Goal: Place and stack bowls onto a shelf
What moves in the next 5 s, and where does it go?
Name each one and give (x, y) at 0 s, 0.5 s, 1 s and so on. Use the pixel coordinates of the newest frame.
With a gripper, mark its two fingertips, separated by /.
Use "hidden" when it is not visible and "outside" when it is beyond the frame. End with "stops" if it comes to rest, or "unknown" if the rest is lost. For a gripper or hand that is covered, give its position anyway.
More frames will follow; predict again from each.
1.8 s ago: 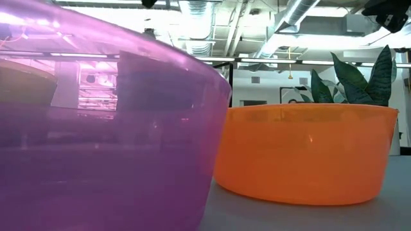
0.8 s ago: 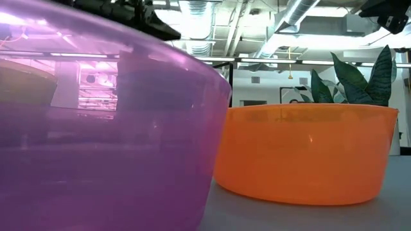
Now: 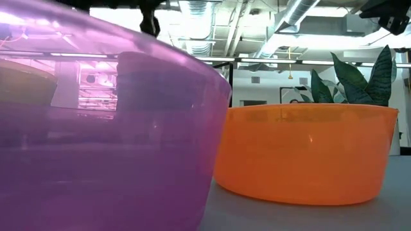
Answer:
robot's left gripper: outside outside outside outside outside outside outside outside outside (253, 28)/outside (242, 67)/(256, 46)
robot's right gripper: (364, 10)/(363, 16) (365, 13)/(363, 19) (365, 15)/(364, 21) (365, 16)/(364, 22) (366, 17)/(364, 22) (366, 17)/(364, 22) (366, 19)/(365, 24) stops

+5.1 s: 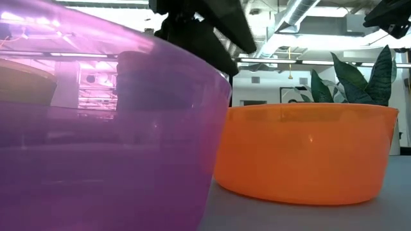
orange translucent bowl: (304, 153) (304, 153) (304, 153) (309, 153) (313, 154) (314, 150) (324, 102) (282, 31) hidden (42, 3) (35, 5)
purple translucent bowl: (96, 128) (96, 128) (96, 128) (96, 128) (96, 128) (93, 128) (87, 128) stops
robot's left gripper: (240, 70)/(254, 50) (226, 81)/(239, 65) (224, 80)/(237, 63) (231, 102)/(245, 87) (231, 143)/(248, 132) (238, 139)/(247, 133) (259, 128)/(259, 128) (264, 48)/(264, 48) outside outside (46, 9)/(46, 9)

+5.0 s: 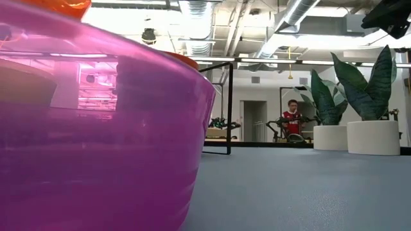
orange translucent bowl: (35, 5) (19, 37) (22, 65) (22, 67) (22, 67) (21, 67) (20, 73) (19, 81) stops
robot's left gripper: (46, 9)/(46, 9) (22, 33)/(22, 33) (32, 54)/(32, 54) (33, 55)/(33, 55) (29, 52)/(29, 52) (26, 52)/(26, 52) (26, 52)/(26, 52) (29, 55)/(28, 49) (42, 27)/(45, 15) (20, 42)/(20, 42) (48, 20)/(48, 20)

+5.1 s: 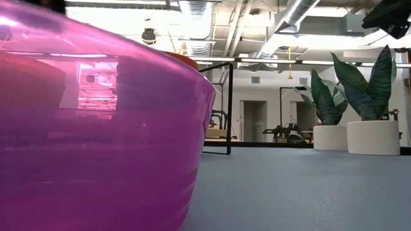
purple translucent bowl: (87, 128) (87, 128) (87, 128) (87, 128) (87, 128) (87, 128) (98, 109) (155, 63) (212, 13) (193, 0) hidden
robot's left gripper: outside outside outside (176, 65)/(173, 21) (117, 102)/(102, 81) (107, 143)/(92, 131) (104, 172)/(103, 171) (165, 134)/(165, 134) (188, 66)/(188, 66) (184, 2)/(184, 2) outside

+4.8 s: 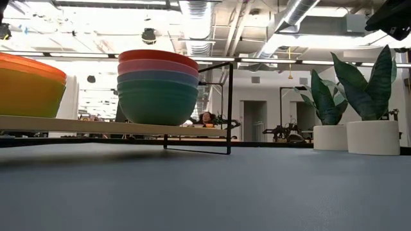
purple translucent bowl: hidden hidden (58, 0) (48, 18) (31, 48) (19, 73) (23, 76) stops
robot's left gripper: outside outside outside (26, 33)/(26, 33) (11, 63)/(11, 63) (14, 74)/(14, 73) (28, 61)/(32, 52) (72, 18)/outside outside outside outside
robot's right gripper: (370, 24)/(369, 29) (370, 24)/(369, 29) (369, 24)/(368, 29) (368, 24)/(367, 29) (368, 24)/(367, 29) (368, 24)/(367, 29) (368, 24)/(367, 29) (368, 24)/(367, 29) (372, 22)/(371, 27) outside outside

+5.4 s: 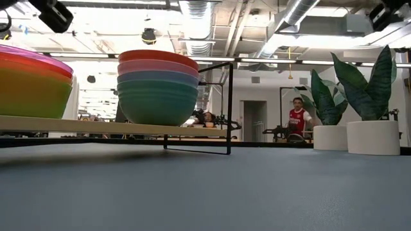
robot's left gripper: outside outside outside (81, 16)/outside (84, 25)/(67, 8) (92, 42)/(80, 27) outside (57, 18)/(25, 1) (56, 26)/(24, 11) stops
robot's right gripper: outside outside outside (364, 33)/(358, 39) (361, 37)/(355, 43) (355, 41)/(349, 46) (353, 47)/(348, 52) (352, 56)/(347, 60) stops

